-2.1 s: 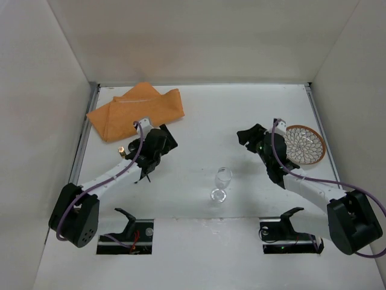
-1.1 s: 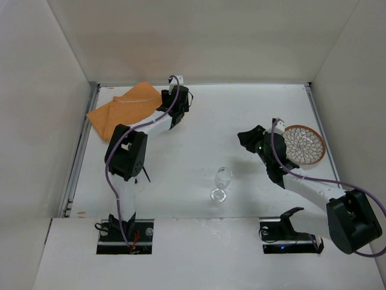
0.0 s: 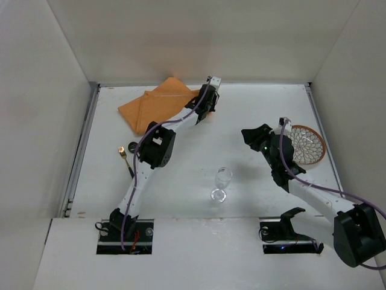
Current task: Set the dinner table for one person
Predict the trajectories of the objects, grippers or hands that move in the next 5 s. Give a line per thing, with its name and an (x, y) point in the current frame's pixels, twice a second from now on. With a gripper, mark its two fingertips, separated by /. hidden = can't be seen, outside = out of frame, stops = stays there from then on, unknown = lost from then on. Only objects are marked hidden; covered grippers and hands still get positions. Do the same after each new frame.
orange cloth placemat: (167, 107) (172, 107) (174, 107) (180, 108) (192, 110) (194, 111) (194, 111) (195, 111) (199, 113) (209, 117) (215, 123)
robot's left gripper: (210, 103)/(212, 104) (202, 95)/(216, 95) (144, 116)/(155, 110) (157, 123)/(162, 120) (181, 133)/(190, 127) (161, 126)/(170, 119) (163, 121)/(171, 115) (167, 116)/(172, 113) (168, 117)/(170, 116) (228, 112)/(231, 112) (208, 110)/(217, 109)
robot's right gripper: (243, 130)/(248, 132) (244, 130)/(249, 132) (240, 133)/(245, 136) (238, 133)/(245, 137) (236, 133)/(245, 138) (236, 133)/(245, 138) (235, 134)/(245, 138) (234, 134)/(244, 138) (234, 134)/(244, 138) (240, 130)/(251, 136) (254, 128)/(264, 137)

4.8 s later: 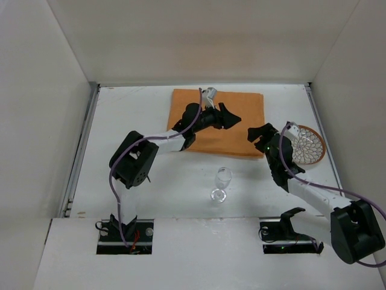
orange cloth placemat: (215, 123) (215, 123) (214, 122) (204, 120) (200, 119) (203, 120) stops
robot's left gripper: (231, 117)/(240, 118) (168, 111)/(179, 108) (171, 114)/(174, 113) (159, 111)/(160, 111) (157, 112)/(158, 111) (159, 114)/(160, 112) (161, 113)/(161, 112) (156, 114)/(161, 107) (157, 110)/(163, 106) (164, 137)/(168, 135) (161, 146)/(169, 143)
robot's right gripper: (250, 128)/(261, 136) (255, 133)/(259, 136) (245, 136)/(246, 137) (242, 134)/(243, 135) (242, 135)/(243, 135) (241, 136)/(244, 137) (240, 135)/(243, 136) (237, 134)/(246, 137) (242, 141)/(242, 141) (231, 157)/(231, 157) (229, 150)/(229, 150)

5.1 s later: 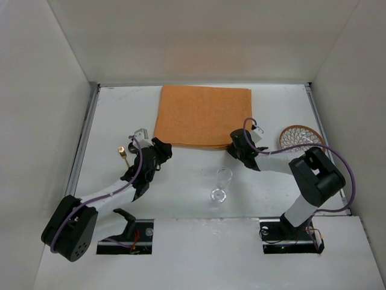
patterned plate with brown rim: (302, 144) (302, 144) (302, 144) (302, 144) (302, 144) (302, 144) (302, 144) (298, 141) (256, 122) (207, 112) (201, 110)
robot's left gripper: (162, 147)/(169, 144) (163, 149)/(170, 145) (164, 150)/(171, 146) (165, 150)/(171, 146) (170, 149)/(174, 147) (170, 150)/(174, 148) (169, 150)/(174, 148) (167, 149)/(173, 147) (166, 148)/(172, 145) (163, 146)/(168, 143) (162, 149)/(167, 146)
robot's right gripper: (229, 147)/(229, 147) (231, 146)/(231, 146) (229, 142)/(229, 142) (230, 135)/(239, 145) (282, 134)/(284, 137) (316, 154)/(317, 169) (305, 155)/(306, 163) (306, 156)/(306, 156) (262, 123)/(262, 123) (223, 119)/(223, 119) (216, 116)/(217, 117)

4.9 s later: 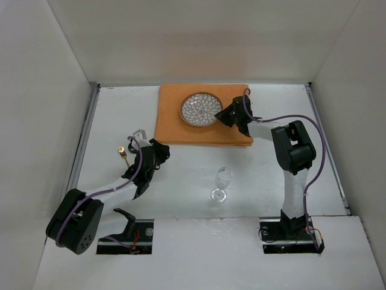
clear stemmed glass: (221, 184) (221, 184) (221, 184) (221, 184) (221, 184) (221, 184) (222, 182) (223, 154) (237, 100) (239, 84) (238, 84)
robot's right gripper: (216, 115)/(217, 116) (220, 113)/(231, 121) (237, 132)/(239, 132) (233, 167)/(242, 163) (226, 171)/(234, 166) (226, 171)/(229, 169) (229, 168)/(230, 167) (237, 135)/(238, 134) (250, 80)/(251, 80) (250, 72)/(251, 72) (246, 73)/(248, 73)

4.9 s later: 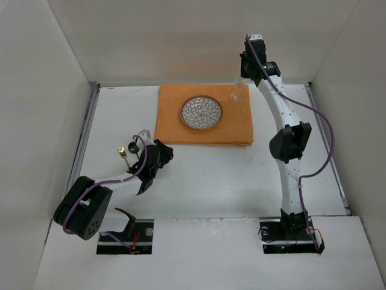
black spoon: (140, 161) (140, 161) (140, 161) (140, 161) (140, 161) (140, 161) (142, 161) (158, 144) (206, 124) (232, 117) (234, 119)
robot's left gripper: (166, 151)/(171, 148) (166, 151)/(171, 148) (165, 149)/(170, 146) (157, 147)/(163, 144) (138, 159)/(145, 155) (136, 161)/(142, 159) (139, 160)/(142, 159) (151, 145)/(153, 144) (216, 117)/(218, 117) (236, 111)/(237, 111) (232, 118)/(234, 118)
robot's right gripper: (247, 72)/(248, 72) (241, 68)/(253, 67) (243, 63)/(256, 64) (254, 83)/(255, 83) (231, 144)/(235, 144) (227, 144)/(232, 143) (228, 142)/(233, 142) (232, 140)/(243, 142) (254, 133)/(269, 141) stops

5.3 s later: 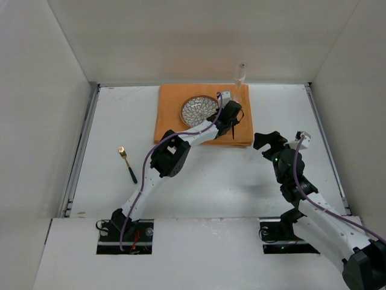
gold fork with dark handle: (128, 165) (128, 165) (128, 165) (128, 165) (130, 164) (139, 154) (158, 126) (170, 114) stops
robot's left gripper: (231, 119)/(234, 118) (225, 120)/(232, 119) (135, 129)/(144, 124) (124, 175)/(131, 170) (129, 171)/(132, 168) (136, 165)/(138, 164) (164, 125)/(167, 125) (170, 119)/(172, 119) (167, 124)/(169, 124) (169, 121)/(171, 121) (165, 123)/(176, 123)
robot's right gripper: (257, 133)/(271, 142) (259, 133)/(273, 142) (256, 141)/(259, 142) (252, 142)/(254, 143) (248, 141)/(255, 144) (247, 139)/(259, 144) stops

